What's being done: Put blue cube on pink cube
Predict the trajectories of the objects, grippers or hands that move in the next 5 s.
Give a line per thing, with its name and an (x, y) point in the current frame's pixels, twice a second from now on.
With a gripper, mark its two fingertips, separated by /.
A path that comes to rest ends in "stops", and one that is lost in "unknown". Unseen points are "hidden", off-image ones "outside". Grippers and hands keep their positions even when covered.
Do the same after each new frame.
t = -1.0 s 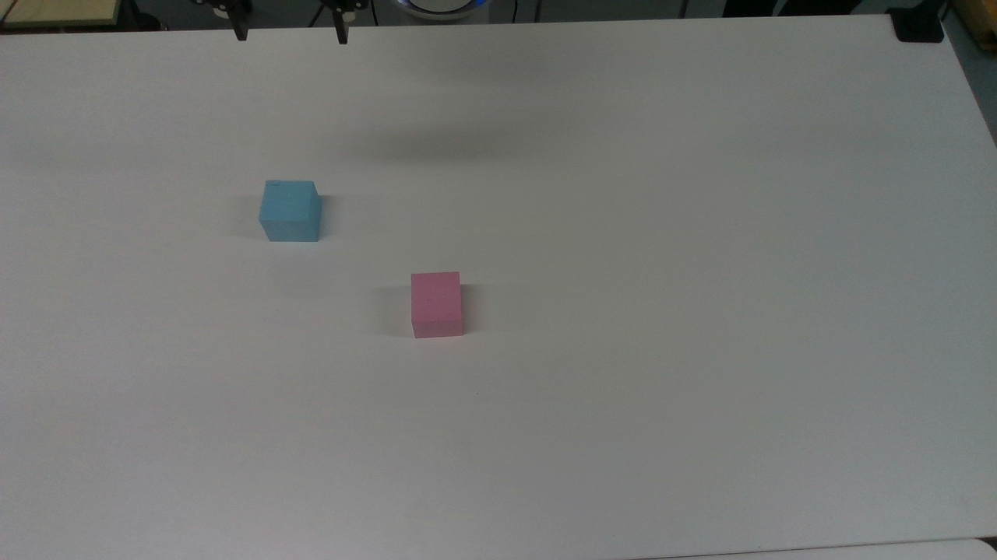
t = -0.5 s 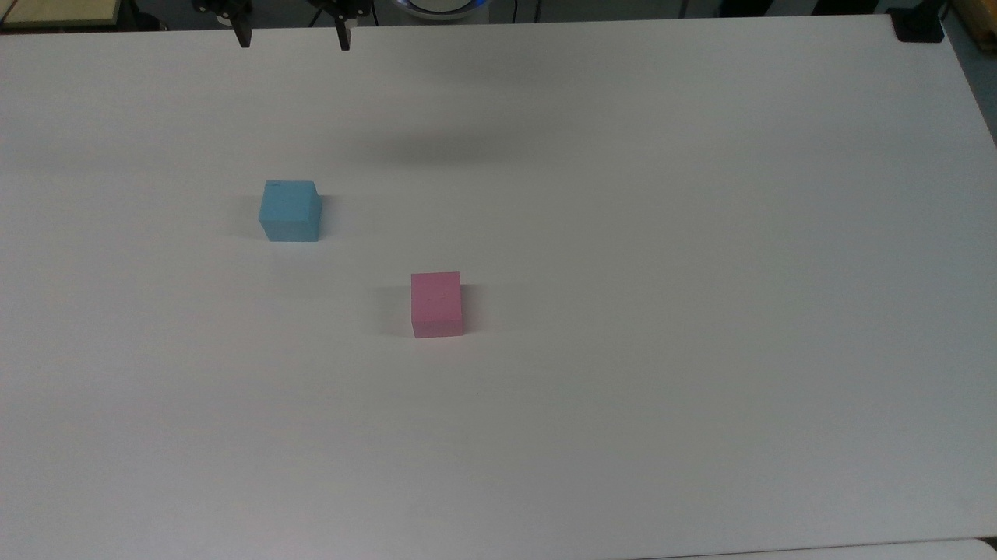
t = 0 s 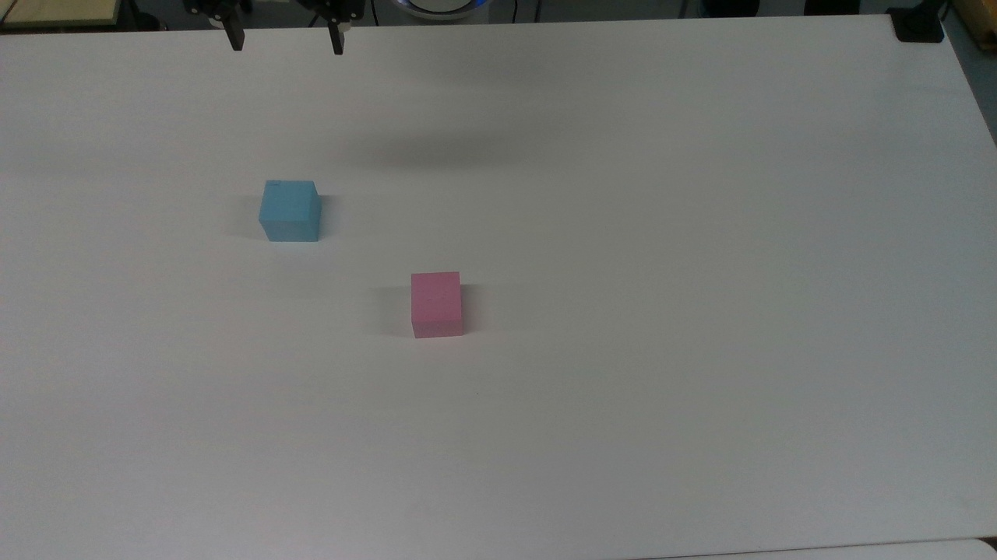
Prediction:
black robot gripper: (237, 50)/(338, 54) (209, 45)/(307, 54) (210, 47)/(310, 53) (209, 47)/(309, 51) (214, 48)/(313, 51) (223, 47)/(323, 50) (235, 45)/(335, 47) outside outside (249, 123)/(335, 128) (246, 163)/(327, 169)

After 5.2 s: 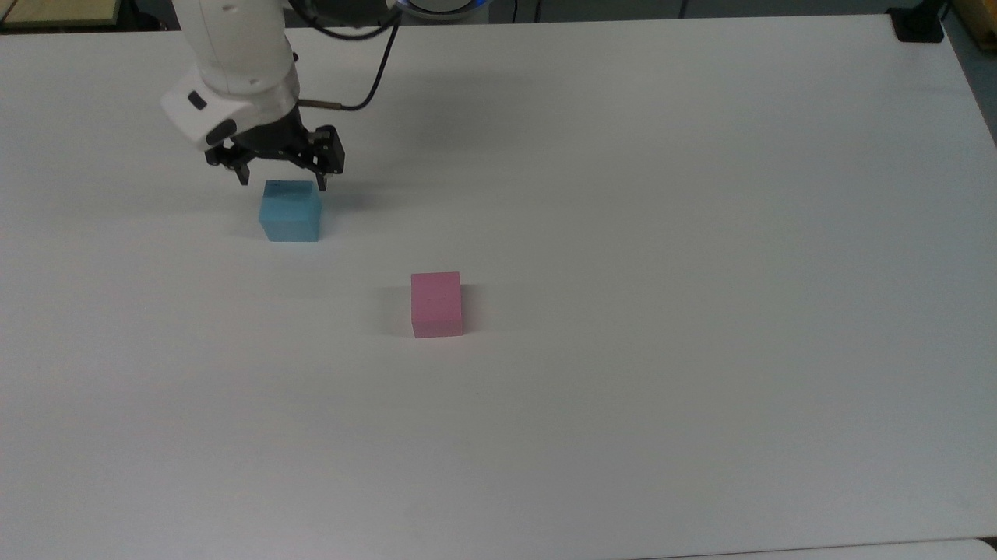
blue cube: (290, 210) (290, 210) (289, 210) (281, 205) (322, 167) (374, 149) (439, 236) (448, 276) (443, 278) (429, 286) (427, 288)
black robot gripper: (245, 184)/(322, 190) (243, 195)/(318, 200) (253, 197)/(320, 203) (255, 188)/(307, 199) (293, 150)/(351, 160) (344, 133)/(405, 142) (411, 221)/(469, 228) (422, 264)/(476, 270) (416, 267)/(472, 272) (399, 266)/(469, 274) (393, 265)/(473, 275)

